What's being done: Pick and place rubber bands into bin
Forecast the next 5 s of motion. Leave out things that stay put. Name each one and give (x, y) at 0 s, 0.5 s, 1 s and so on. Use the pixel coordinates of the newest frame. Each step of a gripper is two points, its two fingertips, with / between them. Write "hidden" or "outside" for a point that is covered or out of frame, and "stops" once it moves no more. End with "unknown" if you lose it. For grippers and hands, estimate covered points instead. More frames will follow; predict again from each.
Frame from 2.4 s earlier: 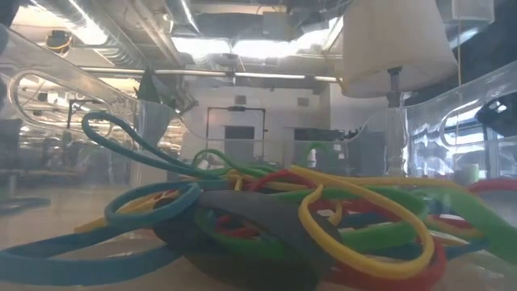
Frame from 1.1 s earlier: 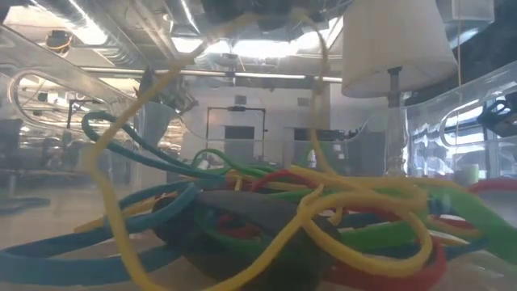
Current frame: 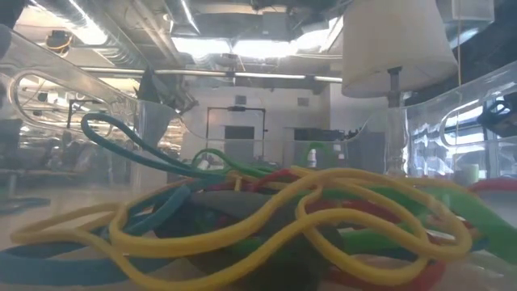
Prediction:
wide black rubber band: hidden hidden hidden hidden hidden hidden (410, 96) (375, 53) (365, 78) (378, 118) (383, 140)
robot's left gripper: (322, 11)/(322, 11) (286, 99)/(286, 99) (206, 94)/(206, 94) (174, 104)/(174, 104) (175, 104)/(175, 103) (175, 103)/(175, 103) (176, 103)/(176, 103) (174, 83)/(174, 83) (149, 81)/(149, 81) (145, 78)/(145, 78) (145, 78)/(145, 78)
robot's right gripper: outside (470, 102)/(469, 102) (420, 129)/(420, 129) (404, 149)/(413, 151) (416, 185)/(431, 182) (423, 182)/(423, 181) (425, 129)/(425, 129) (371, 61)/(371, 61) (343, 79)/(343, 79) (378, 131)/(383, 132) (387, 129)/(394, 132)

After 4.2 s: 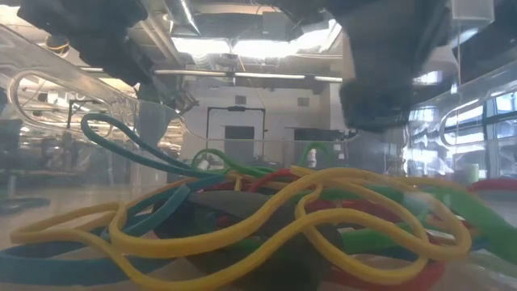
wide black rubber band: (375, 105) (380, 127) (386, 149) (391, 171) stops
robot's left gripper: (147, 80)/(147, 80) (145, 78)/(145, 78) (148, 76)/(148, 76) (156, 76)/(155, 76) (215, 84)/(215, 84) (294, 114)/(299, 112) (302, 154)/(314, 152) (282, 191)/(296, 192) (283, 190)/(283, 190) (295, 165)/(296, 165) (290, 181)/(305, 182)
robot's right gripper: (373, 122)/(373, 122) (376, 131)/(385, 132) (389, 98)/(392, 103) (385, 50)/(385, 50) (445, 101)/(445, 101) (475, 140)/(475, 141) (480, 146)/(480, 146) (495, 148)/(495, 148) (490, 137)/(490, 137) (488, 133)/(487, 133) (493, 125)/(492, 125)

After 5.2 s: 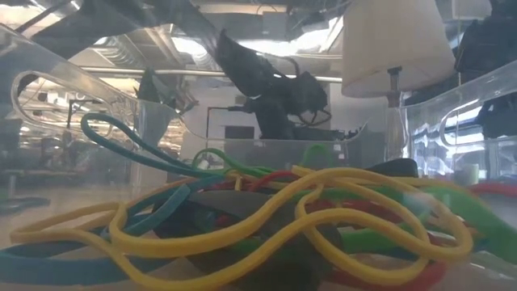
yellow rubber band: (242, 228) (242, 228) (242, 228) (242, 228) (242, 228) (242, 228) (244, 233) (246, 246) stops
wide black rubber band: (391, 171) (391, 171) (391, 171) (391, 171) (391, 171) (391, 171) (383, 171) (363, 171) stops
teal rubber band: hidden hidden hidden hidden (283, 19) (254, 88) (171, 182) (137, 222) stops
clear plastic bin: (265, 179) (265, 179) (265, 179) (265, 179) (265, 179) (265, 179) (259, 180) (244, 181) stops
robot's left gripper: (285, 186)/(299, 188) (290, 186)/(291, 186) (296, 103)/(297, 103) (277, 37)/(277, 37) outside outside (201, 219)/(195, 222) (248, 43)/outside (182, 13)/(182, 13) (123, 13)/(123, 13) (114, 34)/(114, 34)
robot's right gripper: (493, 125)/(492, 125) (486, 124)/(486, 124) (459, 126)/(459, 126) (467, 145)/(467, 145) (480, 149)/(480, 149) (495, 152)/(495, 152) (506, 153)/(505, 153) (505, 153)/(504, 153) outside outside outside

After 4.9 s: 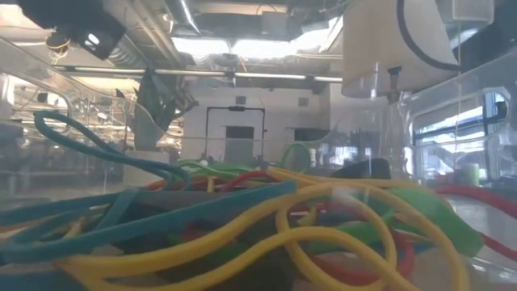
teal rubber band: hidden hidden hidden (372, 93) (376, 111) (382, 141) (389, 171) (392, 183) stops
robot's left gripper: (109, 28)/(109, 27) (115, 49)/(115, 49) (109, 57)/(109, 57) (109, 57)/(109, 57) (109, 57)/(109, 57) (109, 57)/(109, 57) (103, 48)/(103, 48) (124, 56)/(123, 56) (129, 85)/(129, 85) (19, 133)/(19, 133) outside
robot's right gripper: outside outside outside (330, 30)/(330, 30) (361, 59)/(377, 72) (369, 48)/(393, 70) (401, 13)/(402, 14) (456, 36)/(456, 36) (495, 124)/(495, 124) (505, 138)/(505, 138) (504, 125)/(504, 125)

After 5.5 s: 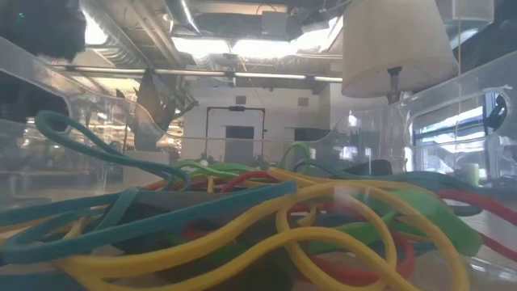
green rubber band: hidden (65, 79) (160, 82) (213, 107) (239, 147) (249, 162) stops
robot's left gripper: outside (42, 96)/(42, 96) (187, 50)/(186, 50) (224, 86)/(221, 80) (242, 24)/(241, 9) (254, 30)/(254, 30) (166, 77)/(166, 77) (103, 101)/(103, 101) (98, 96)/(98, 96) (101, 97)/(101, 97) (102, 95)/(102, 95)
robot's right gripper: (504, 122)/(503, 123) (503, 122)/(502, 123) (503, 122)/(502, 123) (502, 120)/(502, 121) (502, 119)/(502, 120) (500, 111)/(500, 111) (438, 92)/(438, 93) (276, 95)/(278, 96) (280, 170)/(294, 171) (295, 197)/(302, 195) (315, 120)/(316, 120)

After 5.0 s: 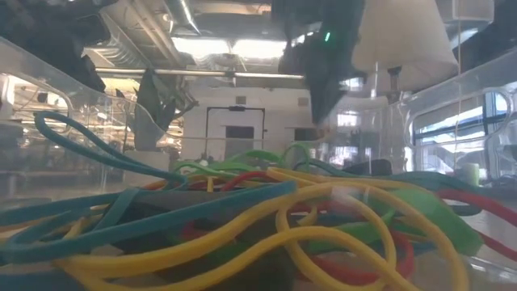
yellow rubber band: (320, 136) (315, 122) (310, 107) (305, 93) (312, 134) (318, 178) (318, 188) stops
robot's left gripper: (102, 95)/(102, 95) (107, 88)/(107, 88) (102, 88)/(102, 88) (98, 88)/(98, 88) (95, 96)/(95, 96) (95, 96)/(95, 96) (108, 98)/(102, 89) (124, 94)/(119, 85) (49, 183)/(51, 184) (21, 213)/(21, 214) (83, 109)/(83, 109)
robot's right gripper: (315, 120)/(316, 120) (315, 56)/(315, 56) outside (280, 30)/(280, 30) (329, 127)/(344, 131) (318, 38)/(368, 65) outside/(428, 1) outside outside outside outside

